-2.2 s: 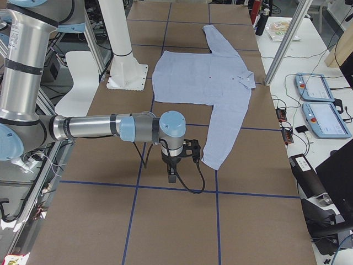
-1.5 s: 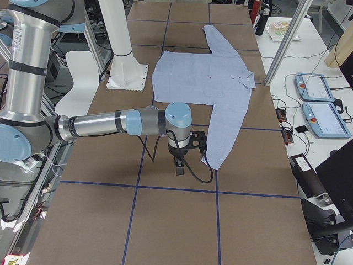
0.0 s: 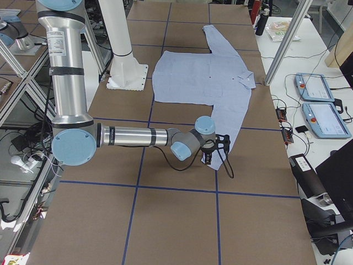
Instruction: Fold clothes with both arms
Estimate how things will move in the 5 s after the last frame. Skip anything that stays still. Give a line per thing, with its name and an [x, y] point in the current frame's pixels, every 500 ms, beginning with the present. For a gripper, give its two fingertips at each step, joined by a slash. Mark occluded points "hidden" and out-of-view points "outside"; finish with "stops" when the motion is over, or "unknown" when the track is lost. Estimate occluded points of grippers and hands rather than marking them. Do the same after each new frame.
light blue shirt: [210, 91] [210, 91] [210, 91] [210, 91] [210, 90] [210, 89] [209, 87] [207, 83] [205, 79] stops
robot's right gripper: [210, 151]/[209, 162] [207, 155]/[207, 165] [205, 156]/[204, 165] [204, 157]/[204, 166] [204, 157]/[203, 164] [205, 155]/[205, 155] [219, 130]/[219, 130] [224, 97]/[224, 98] [223, 74]/[223, 74] [219, 67]/[219, 67] [216, 64]/[216, 64]

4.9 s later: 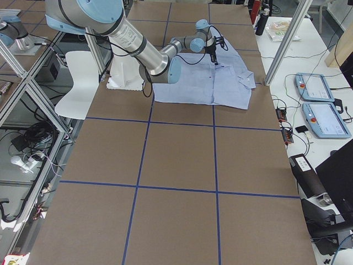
robot's right gripper: [216, 64]/[216, 65] [214, 62]/[214, 62] [213, 58]/[214, 61] [213, 50]/[213, 58] [219, 56]/[220, 64] [219, 64]/[220, 73] [217, 66]/[216, 75] [216, 57]/[216, 65] [215, 50]/[215, 59] [210, 45]/[210, 54] [219, 44]/[219, 52]

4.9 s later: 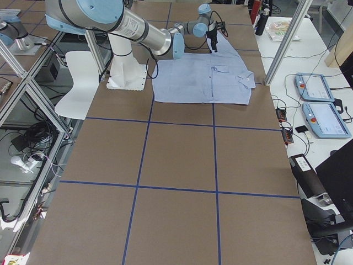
robot's left gripper: outside outside/[210, 1] [215, 2]/[213, 7] [212, 15]/[211, 19] [210, 22]/[209, 26] [208, 25]/[208, 29] [207, 28]/[207, 30] [206, 30]/[206, 30] [213, 28]/[213, 28] [223, 30]/[223, 30] [219, 47]/[219, 47]
robot's right gripper: [216, 44]/[215, 52] [228, 50]/[230, 58] [241, 70]/[246, 79] [243, 98]/[251, 111] [239, 107]/[247, 120] [239, 106]/[247, 119] [239, 105]/[247, 118] [239, 104]/[247, 117] [238, 105]/[247, 118] [238, 106]/[246, 119] [237, 108]/[245, 121]

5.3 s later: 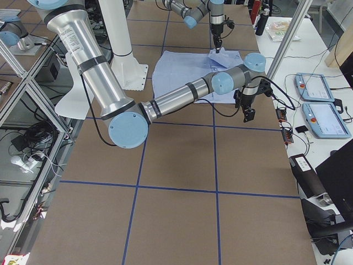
robot's left gripper: [217, 55]/[217, 55] [212, 66]/[212, 67] [203, 78]/[203, 79] [196, 82]/[196, 85] [191, 78]/[192, 82] [189, 66]/[188, 70] [189, 47]/[186, 51] [185, 40]/[183, 44] [176, 44]/[175, 47] [169, 47]/[168, 51] [169, 49]/[167, 53]
robot's right gripper: [237, 108]/[245, 121] [236, 110]/[244, 123] [236, 110]/[244, 123] [236, 109]/[244, 123] [232, 104]/[237, 118] [210, 95]/[212, 107] [188, 88]/[187, 100] [170, 86]/[168, 98] [161, 87]/[157, 98] [156, 87]/[152, 98] [155, 87]/[152, 98]

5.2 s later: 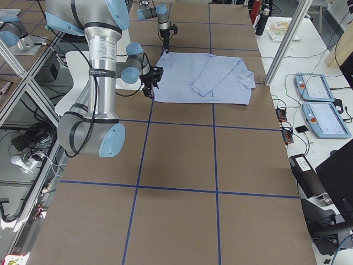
robot's right gripper: [155, 87]/[152, 98] [156, 87]/[152, 98] [156, 87]/[152, 98] [156, 88]/[152, 98] [155, 89]/[152, 100] [155, 92]/[151, 103] [159, 93]/[155, 102] [161, 95]/[159, 102] [159, 97]/[157, 102] stops

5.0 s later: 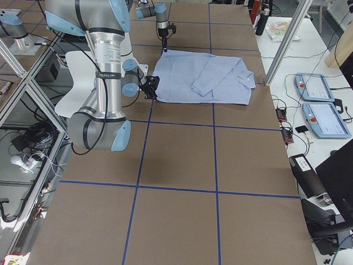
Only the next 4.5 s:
light blue shirt: [202, 79] [199, 77] [196, 74] [194, 72] [194, 74] [194, 76] [198, 77] [203, 78] [205, 78] [207, 78]
robot's left gripper: [166, 52]/[166, 52] [166, 52]/[166, 52] [165, 51]/[165, 51] [157, 41]/[157, 41] [150, 34]/[150, 34] [162, 38]/[162, 38] [188, 34]/[188, 34] [205, 36]/[205, 36] [214, 46]/[214, 46] [218, 49]/[218, 49]
robot's right gripper: [157, 97]/[156, 99] [156, 97]/[156, 98] [157, 95]/[157, 95] [150, 83]/[150, 83] [145, 73]/[145, 73] [164, 73]/[164, 73] [188, 75]/[188, 75] [204, 81]/[204, 81] [217, 89]/[217, 89] [225, 89]/[225, 89]

